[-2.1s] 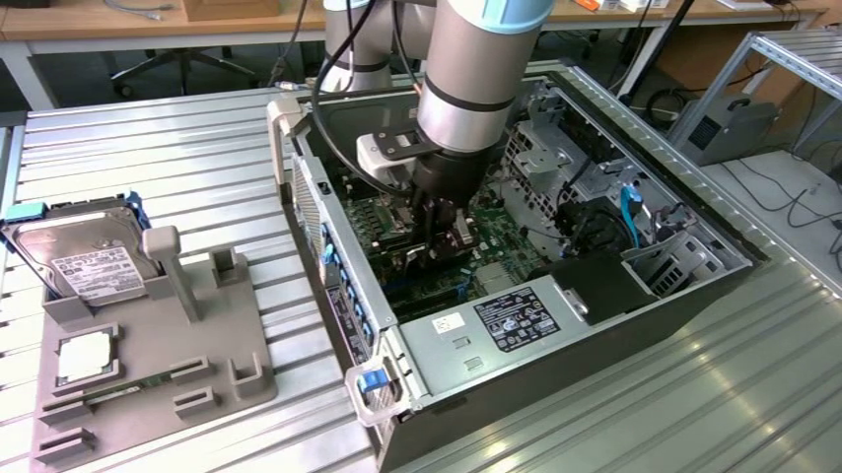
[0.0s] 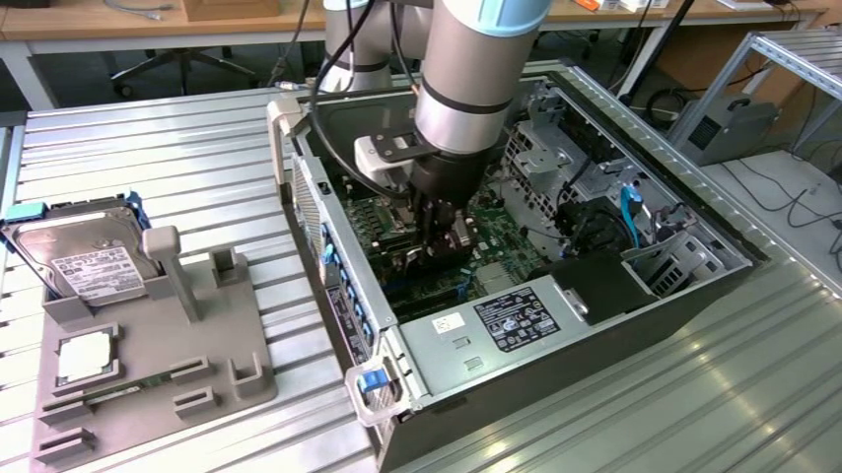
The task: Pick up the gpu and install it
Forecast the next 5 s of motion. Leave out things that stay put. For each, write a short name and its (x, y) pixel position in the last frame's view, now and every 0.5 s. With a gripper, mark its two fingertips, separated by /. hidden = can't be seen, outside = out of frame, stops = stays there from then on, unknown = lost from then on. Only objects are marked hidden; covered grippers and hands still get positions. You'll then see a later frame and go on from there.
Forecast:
black robot gripper: (428, 251)/(430, 258) (426, 252)/(429, 259) (426, 252)/(429, 259) (425, 251)/(430, 260) (423, 246)/(431, 263) (421, 241)/(433, 268) (418, 235)/(435, 272) (419, 226)/(437, 263) (420, 215)/(439, 252) (421, 205)/(441, 243) (421, 199)/(442, 238)

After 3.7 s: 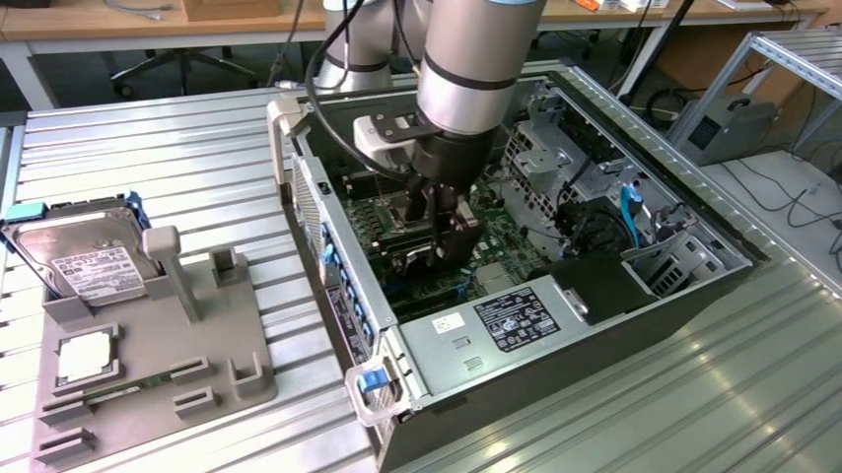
black robot gripper: (420, 222)/(438, 259) (421, 210)/(440, 248) (421, 203)/(441, 241) (421, 198)/(442, 236) (421, 198)/(442, 236) (422, 201)/(440, 234) (425, 208)/(437, 229) (429, 217)/(433, 223) stops

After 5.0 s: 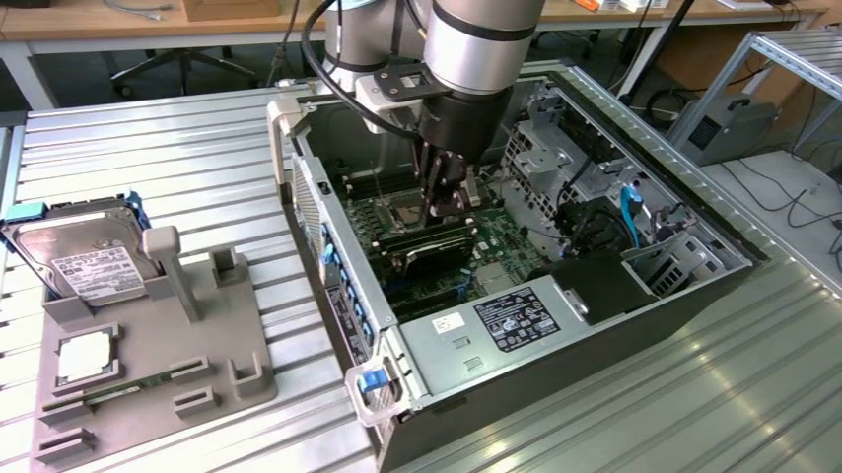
black robot gripper: (429, 218)/(432, 223) (427, 224)/(430, 229) (426, 229)/(428, 234) (425, 234)/(427, 240) (424, 236)/(426, 242) stops

